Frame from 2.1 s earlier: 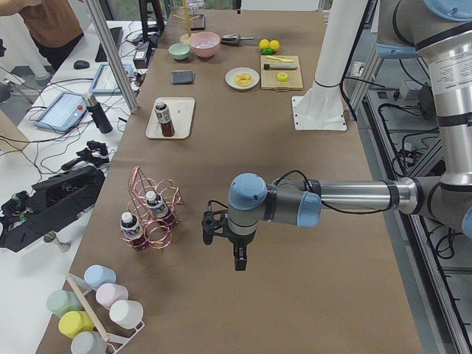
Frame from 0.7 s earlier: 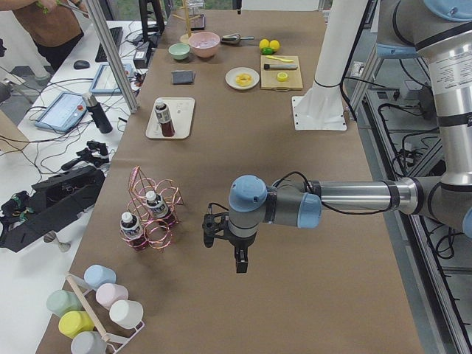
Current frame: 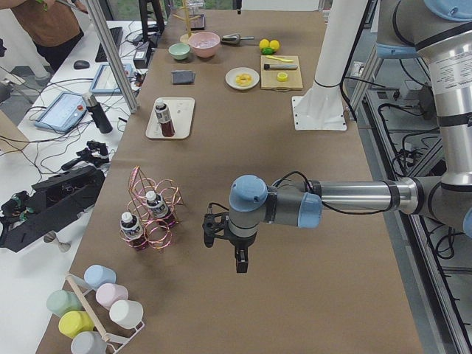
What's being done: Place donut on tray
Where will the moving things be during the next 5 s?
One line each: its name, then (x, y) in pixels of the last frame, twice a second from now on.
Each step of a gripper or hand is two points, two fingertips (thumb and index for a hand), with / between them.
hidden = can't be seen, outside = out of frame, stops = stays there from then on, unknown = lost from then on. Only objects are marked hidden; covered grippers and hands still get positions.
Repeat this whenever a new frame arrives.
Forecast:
left gripper: (239, 14)/(239, 12) (240, 14)/(240, 12) (240, 15)/(240, 13) (240, 15)/(240, 13) (240, 14)/(240, 12) (240, 14)/(240, 12) (239, 16)/(239, 14) (235, 28)/(235, 25) (231, 40)/(232, 37) (233, 53)/(234, 50) (236, 67)/(237, 64)

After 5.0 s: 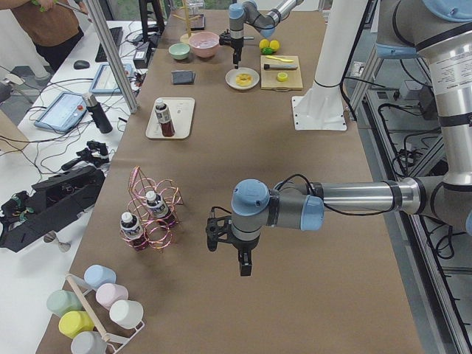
white plate with yellow donut: (242, 78) (241, 78) (239, 79) (238, 79) (236, 79) (230, 81) (213, 89) (196, 96) (184, 101) (176, 103) (170, 106)
left gripper: (236, 69)/(237, 65) (237, 70)/(238, 67) (239, 71)/(239, 69) (240, 72)/(240, 71) (238, 70)/(239, 68) (234, 70)/(235, 68) (220, 78)/(221, 77) (205, 86)/(206, 85) (195, 92)/(196, 90) (188, 94)/(190, 93) (183, 97)/(185, 96)
hand on the left: (54, 1)/(52, 7) (54, 1)/(53, 7) (54, 1)/(53, 7) (54, 1)/(54, 7) (51, 1)/(50, 7) (45, 3)/(45, 9) (31, 11)/(31, 18) (17, 19)/(17, 27) (14, 24)/(15, 32) (20, 27)/(21, 34) (27, 29)/(27, 37)
hand on the right: (83, 10)/(88, 16) (83, 10)/(88, 16) (83, 10)/(88, 16) (83, 10)/(88, 16) (83, 11)/(88, 17) (81, 11)/(86, 17) (70, 12)/(76, 17) (59, 12)/(66, 18) (59, 14)/(67, 18) (69, 15)/(76, 19) (77, 17)/(84, 20)

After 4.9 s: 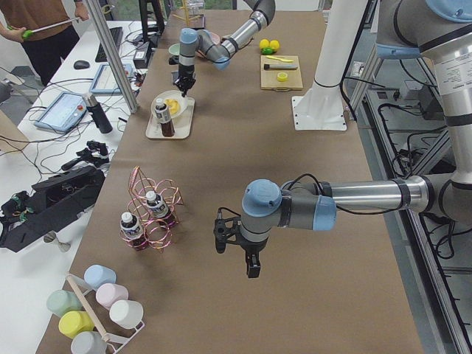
left gripper: (183, 97)/(185, 96) (182, 99)/(187, 98) (185, 95)/(192, 93) (192, 82)/(201, 79) (202, 65)/(210, 62) (215, 43)/(219, 40) (228, 31)/(229, 28) (238, 21)/(238, 19) (240, 17)/(240, 15) stops
hand on the left: (26, 29)/(26, 36) (31, 32)/(31, 40) (35, 34)/(35, 43) (38, 33)/(38, 42) (40, 33)/(40, 41) (44, 30)/(45, 39) (46, 31)/(46, 40) (46, 32)/(46, 41) (46, 18)/(47, 26) (45, 6)/(46, 11) (43, 0)/(44, 4)
hand on the right: (77, 17)/(83, 20) (80, 16)/(86, 20) (83, 16)/(89, 20) (86, 16)/(91, 21) (87, 16)/(92, 21) (88, 16)/(93, 21) (88, 17)/(94, 22) (88, 18)/(94, 23) (90, 8)/(98, 11) (91, 2)/(100, 4) outside

